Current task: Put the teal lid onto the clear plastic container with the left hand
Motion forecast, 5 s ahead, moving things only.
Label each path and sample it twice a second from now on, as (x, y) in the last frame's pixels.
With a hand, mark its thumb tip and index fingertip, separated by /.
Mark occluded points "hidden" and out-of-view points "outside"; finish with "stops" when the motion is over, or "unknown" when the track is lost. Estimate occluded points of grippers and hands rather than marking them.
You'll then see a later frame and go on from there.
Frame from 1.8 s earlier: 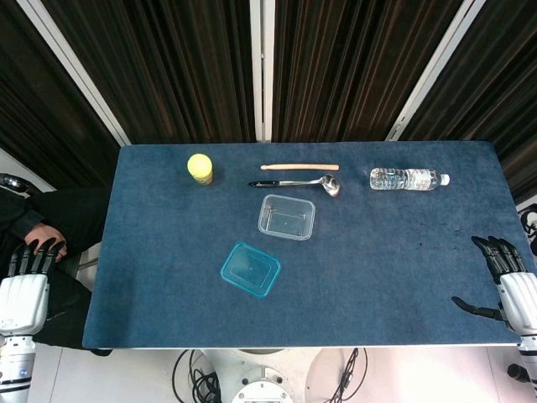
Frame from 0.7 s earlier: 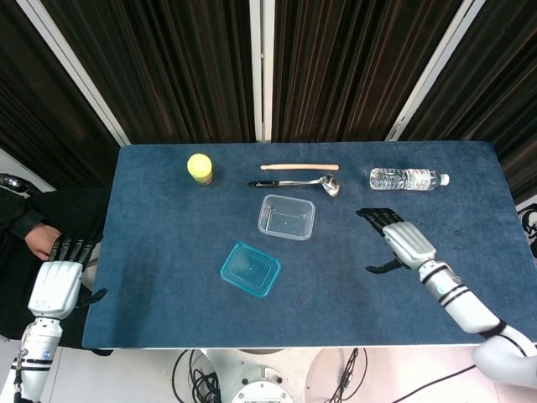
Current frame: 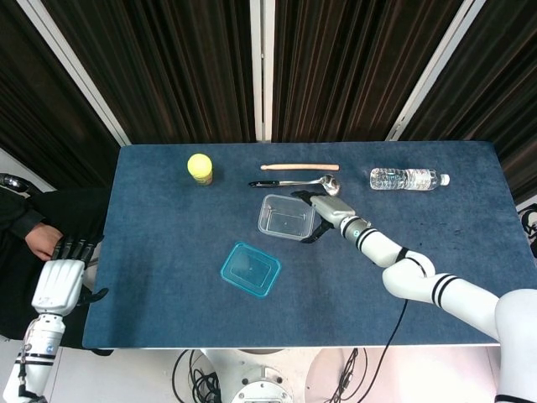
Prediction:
clear plastic container: (287, 217) (284, 228) (284, 228) (284, 228) (296, 229) (297, 230) (297, 230) (297, 230) (297, 230) (297, 230) (286, 240)
left robot hand: (108, 289)/(102, 236) (116, 288)/(116, 235) (183, 291)/(211, 248) (216, 286)/(252, 246) (227, 288)/(264, 248) (232, 291)/(267, 251) (235, 291)/(267, 253) (233, 291)/(270, 254) (226, 295)/(264, 257) (222, 293)/(261, 254) (218, 289)/(255, 250)
right robot hand: (301, 241)/(291, 194) (306, 260)/(294, 212) (346, 256)/(335, 198) (393, 271)/(391, 208) (409, 279)/(411, 214) (414, 281)/(418, 217) (419, 283)/(424, 219) (410, 281)/(410, 223) (358, 243)/(353, 212) (315, 229)/(310, 209) (296, 238)/(290, 216)

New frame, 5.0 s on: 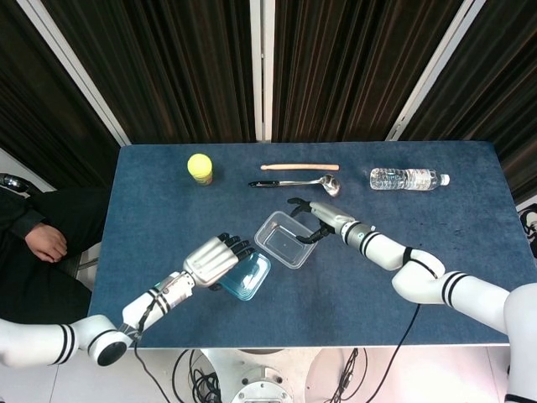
teal lid: (240, 270) (269, 252) (288, 241) stops
left robot hand: (218, 289)/(255, 250) (246, 270)/(285, 234) (266, 258)/(306, 224) (271, 257)/(308, 223) (271, 256)/(308, 222) (270, 257)/(307, 224) (270, 258)/(308, 224) (268, 261)/(306, 220) (266, 269)/(290, 226) (266, 273)/(286, 230) (257, 283)/(279, 239)
right robot hand: (296, 238)/(290, 216) (360, 246)/(354, 212) (401, 255)/(396, 213) (406, 260)/(401, 218) (407, 261)/(402, 219) (409, 263)/(405, 221) (411, 263)/(407, 221) (411, 266)/(407, 222) stops

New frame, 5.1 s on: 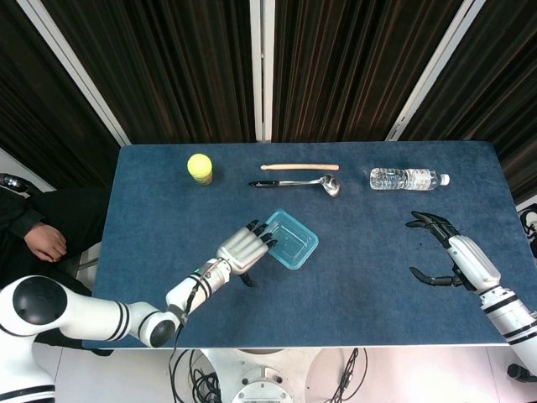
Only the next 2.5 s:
left robot hand: (255, 285)/(277, 242) (254, 285)/(275, 243) (268, 300)/(296, 259) (269, 301)/(298, 263) (268, 285)/(289, 239) (143, 229)/(140, 179)
right robot hand: (409, 268)/(405, 224) (409, 268)/(405, 225) (411, 268)/(408, 224) (412, 268)/(409, 225) (417, 269)/(414, 226) (446, 267)/(456, 216)

